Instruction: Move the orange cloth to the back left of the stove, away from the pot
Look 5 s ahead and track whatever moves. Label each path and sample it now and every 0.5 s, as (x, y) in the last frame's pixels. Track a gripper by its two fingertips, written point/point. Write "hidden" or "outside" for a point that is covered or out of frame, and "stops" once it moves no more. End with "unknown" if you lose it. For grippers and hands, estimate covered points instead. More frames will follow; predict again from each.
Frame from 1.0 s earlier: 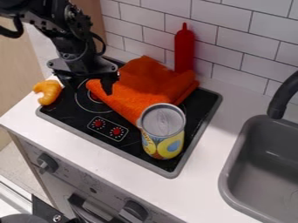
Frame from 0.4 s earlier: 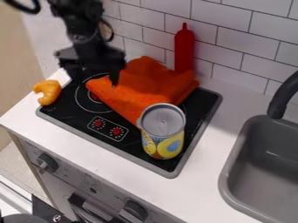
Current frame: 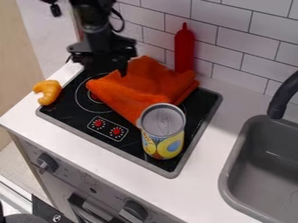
orange cloth: (143, 89) (143, 89) (143, 89) (139, 87) (134, 84) (128, 81) (123, 76) (120, 73) (115, 77) stops
black robot gripper: (92, 76)/(123, 76) (131, 81)/(144, 81) (139, 87)/(145, 87) (135, 91)/(141, 90) (129, 88)/(135, 88) (123, 85)/(129, 85) (119, 80)/(125, 79) (117, 77)/(122, 76) (106, 75)/(112, 74) (104, 83)/(110, 82) (101, 91)/(108, 90)

